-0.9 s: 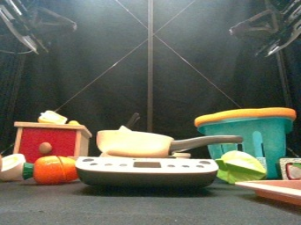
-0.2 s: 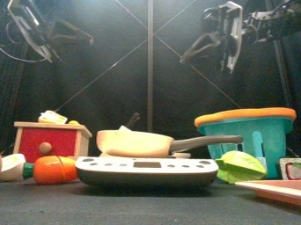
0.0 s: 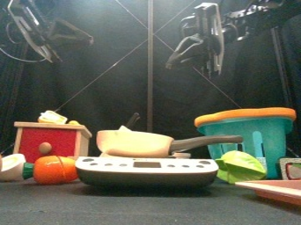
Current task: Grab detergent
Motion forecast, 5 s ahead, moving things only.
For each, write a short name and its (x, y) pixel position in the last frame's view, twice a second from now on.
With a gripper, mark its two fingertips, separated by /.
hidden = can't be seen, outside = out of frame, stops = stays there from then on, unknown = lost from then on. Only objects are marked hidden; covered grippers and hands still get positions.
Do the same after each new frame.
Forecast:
teal basket with orange rim: (246, 142) (246, 142) (246, 142) (246, 142) (246, 142) (252, 142) (256, 140) (262, 139) (274, 139) (278, 140) (272, 142)
left gripper: (92, 44)/(91, 42) (89, 49)/(88, 47) (87, 53)/(86, 51) (87, 53)/(86, 51) (87, 54)/(86, 52) (87, 55)/(85, 54) (86, 56)/(85, 55) (86, 57)/(85, 56) (86, 58)/(84, 56) (83, 61)/(82, 59) (77, 67)/(76, 65)
right gripper: (167, 68)/(169, 66) (168, 101)/(170, 100) (167, 132)/(169, 131) (154, 138)/(163, 139) (160, 151)/(175, 152) (161, 155)/(184, 155) (161, 162)/(184, 163) (160, 168)/(185, 169) (162, 170)/(186, 171) (159, 167)/(183, 168) (151, 156)/(175, 158)

